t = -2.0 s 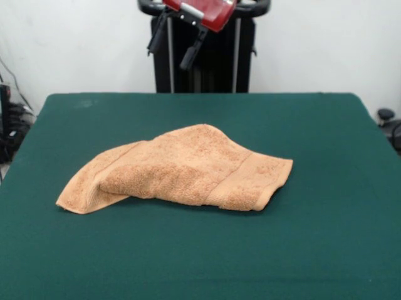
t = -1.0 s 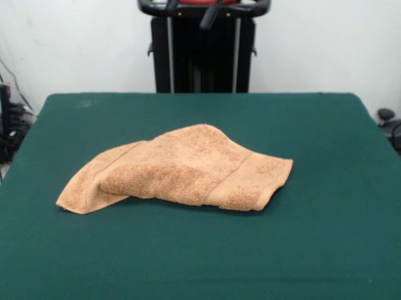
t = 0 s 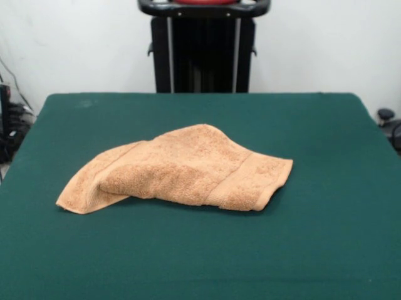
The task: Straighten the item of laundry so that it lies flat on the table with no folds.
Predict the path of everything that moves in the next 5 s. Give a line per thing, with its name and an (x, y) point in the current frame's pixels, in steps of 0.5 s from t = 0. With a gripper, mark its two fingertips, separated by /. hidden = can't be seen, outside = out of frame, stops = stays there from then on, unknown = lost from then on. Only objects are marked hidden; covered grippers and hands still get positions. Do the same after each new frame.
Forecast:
gripper: outside (236, 30)/(214, 18) (228, 63)/(209, 53) (221, 85)/(204, 75) (223, 97)/(208, 88) (217, 106)/(204, 96) (211, 111)/(198, 101) (216, 116)/(203, 105) (231, 126)/(217, 115) (243, 137)/(228, 125) (242, 140)/(228, 127)

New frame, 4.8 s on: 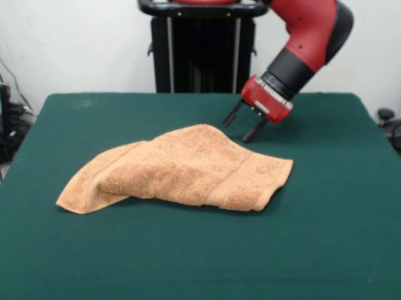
orange towel: (177, 170) (177, 170) (176, 170) (174, 171) (169, 169) (172, 169) (174, 164) (170, 149) (156, 120) (145, 105) (140, 91)
gripper: (243, 139)/(228, 127) (242, 140)/(227, 128) (236, 145)/(222, 132) (227, 151)/(216, 136) (210, 142)/(208, 137) (215, 138)/(215, 138) (221, 131)/(221, 131) (192, 97)/(192, 97) (157, 51)/(157, 51) (131, 26)/(131, 26) (119, 12)/(119, 12)

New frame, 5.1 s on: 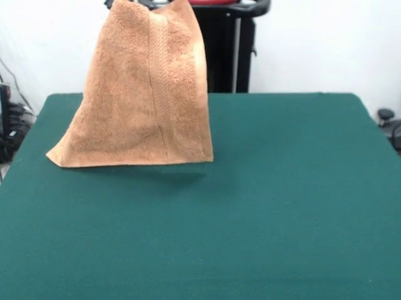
orange towel: (139, 89) (143, 94) (145, 98) (147, 109) (155, 116) (150, 116) (161, 123) (164, 141) (162, 170) (161, 187) (161, 189)
gripper: (117, 10)/(117, 10) (120, 11)/(120, 11) (125, 19)/(125, 19) (131, 29)/(131, 29) (136, 30)/(136, 30) (131, 13)/(131, 13) (135, 7)/(135, 7) (142, 36)/(142, 36) (147, 86)/(147, 86) (148, 104)/(146, 103) (160, 108)/(131, 93)

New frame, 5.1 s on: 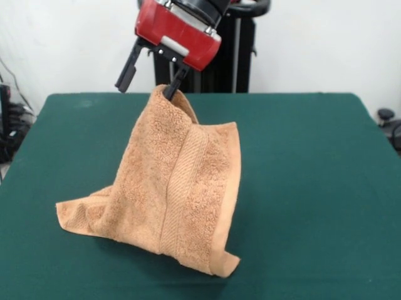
orange towel: (160, 189) (157, 178) (158, 172) (158, 167) (170, 174) (184, 163) (157, 125) (131, 106) (121, 100) (106, 95) (105, 95)
gripper: (157, 107)/(129, 92) (148, 93)/(128, 82) (138, 75)/(138, 75) (136, 68)/(136, 68) (190, 75)/(190, 75) (189, 56)/(189, 56) (138, 31)/(138, 31) (118, 10)/(118, 10) outside outside outside

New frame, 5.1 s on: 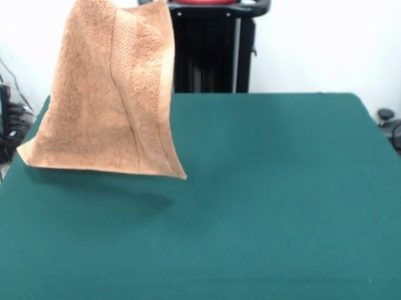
orange towel: (105, 95) (103, 93) (105, 88) (102, 96) (104, 133) (113, 196) (118, 224) stops
gripper: outside outside outside outside (87, 16)/(87, 16) (106, 64)/(85, 38) (119, 16)/outside outside outside (102, 1)/outside (124, 23)/(107, 0)

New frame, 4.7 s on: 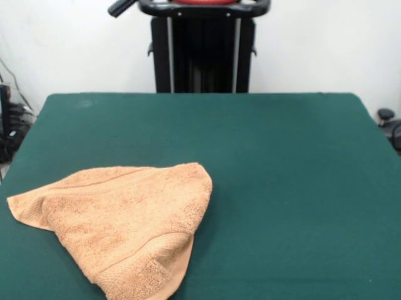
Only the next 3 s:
gripper: (111, 9)/outside (133, 37)/(116, 14) (154, 63)/(139, 40) (173, 63)/(159, 40) outside outside outside

